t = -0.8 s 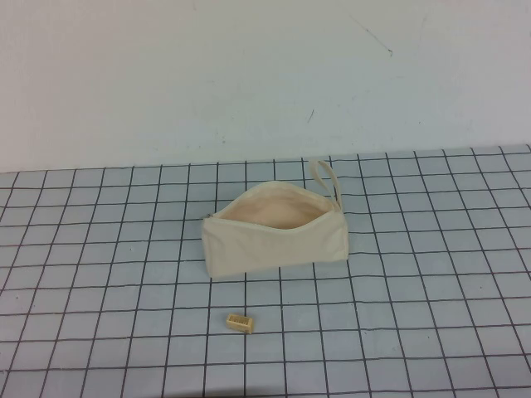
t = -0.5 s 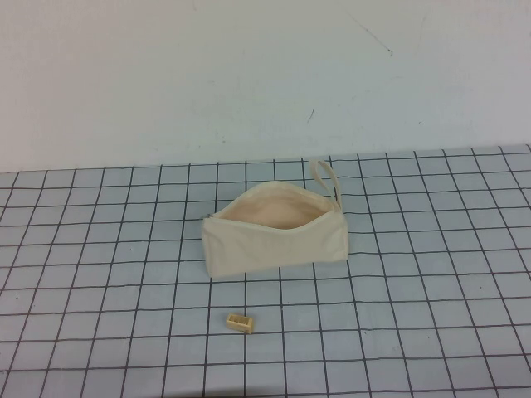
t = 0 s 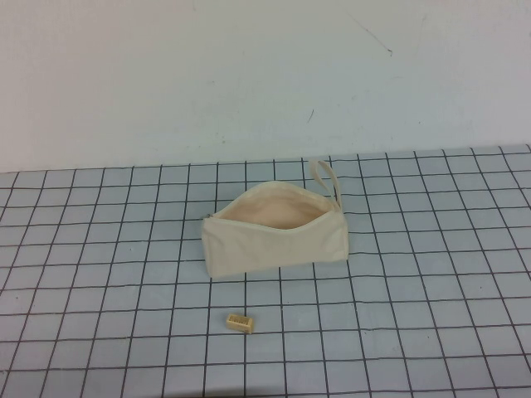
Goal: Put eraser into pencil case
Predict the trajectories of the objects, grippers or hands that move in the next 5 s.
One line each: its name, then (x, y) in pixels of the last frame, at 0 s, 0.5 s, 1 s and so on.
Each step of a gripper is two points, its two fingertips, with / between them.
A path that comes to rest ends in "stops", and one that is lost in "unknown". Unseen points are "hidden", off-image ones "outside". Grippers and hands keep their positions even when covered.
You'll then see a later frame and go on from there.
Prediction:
small yellow eraser: (240, 323) (240, 323) (240, 323) (240, 323) (240, 323) (240, 323) (240, 323) hidden (251, 322) hidden hidden
robot's left gripper: outside outside outside outside (72, 272)/(72, 272) (198, 290)/(198, 291) (231, 303)/(236, 329) (241, 325)/(242, 333) (271, 253)/(273, 261) (284, 177)/(289, 184) (260, 153)/(277, 168)

